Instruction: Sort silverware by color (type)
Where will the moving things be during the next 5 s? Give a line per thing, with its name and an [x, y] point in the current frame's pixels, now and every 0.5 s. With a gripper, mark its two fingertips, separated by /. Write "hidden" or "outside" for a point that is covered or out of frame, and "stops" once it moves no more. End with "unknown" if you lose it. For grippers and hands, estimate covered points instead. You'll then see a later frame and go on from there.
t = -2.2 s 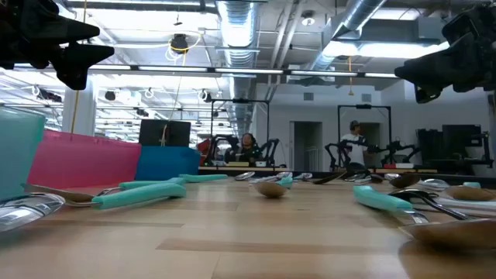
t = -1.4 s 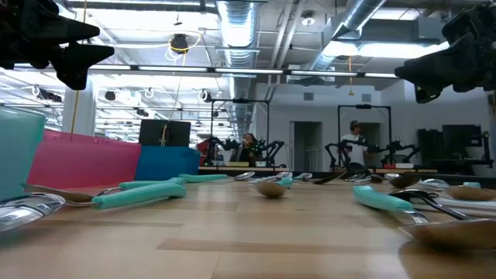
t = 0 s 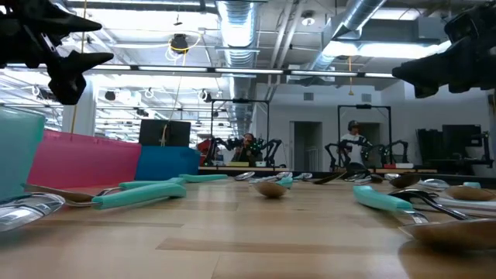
robot's left gripper: [110, 55]/[99, 29] [114, 62]/[110, 36] [117, 71]/[116, 47] [116, 68]/[116, 46] [115, 44]/[114, 22] [113, 19]/outside outside outside outside outside outside
robot's right gripper: [398, 75]/[391, 79] [397, 73]/[391, 80] [393, 46]/[388, 59] [392, 19]/[388, 32] outside/[399, 3] outside outside outside outside [375, 8]/[380, 18] [380, 57]/[393, 60]

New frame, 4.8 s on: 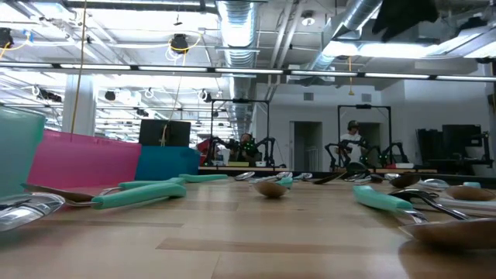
white-handled spoon: [418, 182] [418, 182] [418, 182] [418, 182] [418, 182] [417, 182] [413, 181] [412, 181] [411, 181] [405, 182] [404, 182]
large metal spoon: [405, 181] [405, 181] [405, 181] [405, 181] [405, 181] [405, 181] [405, 181] [405, 181] [405, 181] [394, 181] [388, 181]
robot's left gripper: outside outside outside [187, 6]/outside [185, 12]/outside stops
robot's right gripper: [371, 34]/[380, 41] [387, 79]/[401, 79] [418, 110]/[434, 107] [421, 149]/[441, 147] [402, 159]/[421, 160] [411, 179]/[430, 179] [398, 179]/[417, 179] [392, 174]/[411, 174] [384, 172]/[402, 173] [386, 187]/[404, 185] [391, 187]/[402, 187]

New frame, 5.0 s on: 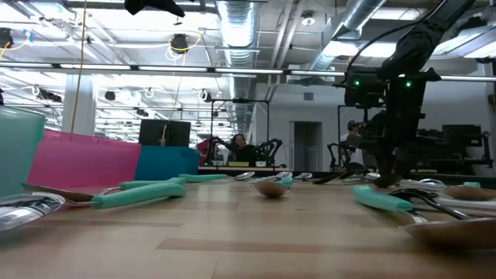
white-handled spoon: [404, 182] [403, 182] [377, 156] [339, 120] [304, 94] [261, 92] [205, 91] [164, 95] [164, 120] [157, 129] hidden
robot's right gripper: [391, 187]/[402, 187] [396, 189]/[398, 189] [372, 162]/[375, 162] [309, 108]/[310, 110] [290, 70]/[290, 72] [246, 74]/[247, 76] [189, 82]/[190, 83] [155, 87]/[156, 88] [152, 110]/[153, 111] [150, 120]/[152, 121] [150, 128]/[152, 129]

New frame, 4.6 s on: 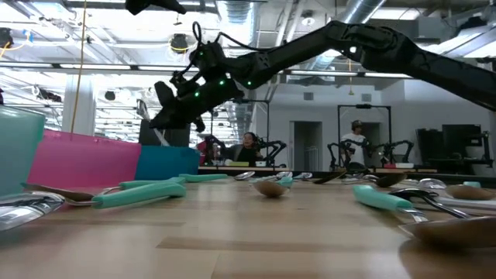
robot's right gripper: [150, 124]/[152, 125] [150, 128]/[153, 130] [154, 134]/[157, 136] [153, 147]/[157, 148] [158, 144]/[161, 145] [201, 112]/[204, 113] [267, 101]/[268, 102] [267, 131]/[268, 132] [302, 151]/[303, 152] [297, 148]/[300, 149] [298, 179]/[302, 178]

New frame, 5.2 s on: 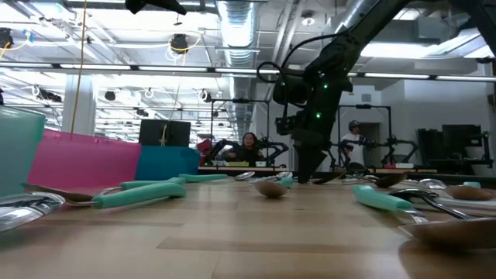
dark all-metal spoon: [316, 179] [315, 177] [321, 153] [295, 130] [247, 122] [184, 105] [139, 92] [106, 82] [73, 71] [64, 95] [56, 118]
robot's left gripper: [184, 13]/outside [183, 14]/outside [183, 14]/outside [183, 14]/outside [183, 14]/outside [184, 12]/outside [180, 5]/outside outside outside outside outside
robot's right gripper: [301, 186]/[304, 185] [309, 188]/[309, 188] [315, 157]/[315, 157] [293, 135]/[293, 136] [248, 127]/[248, 127] [185, 116]/[186, 116] [127, 96]/[128, 96] [102, 82]/[102, 82] [79, 87]/[79, 86] [61, 110]/[61, 109] [65, 126]/[65, 125]

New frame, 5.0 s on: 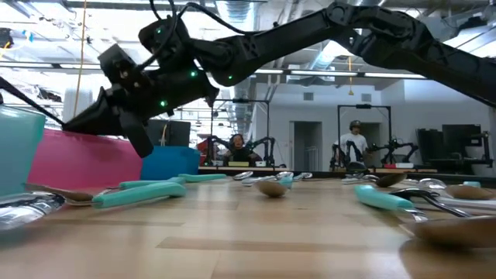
robot's right gripper: [65, 126]/[65, 125] [66, 139]/[66, 138] [69, 137]/[69, 134] [70, 138]/[71, 132] [106, 102]/[107, 98] [210, 111]/[210, 111] [254, 124]/[251, 125] [207, 126]/[204, 126] [203, 123]/[199, 124] [163, 97]/[150, 95] [141, 127]/[121, 124]

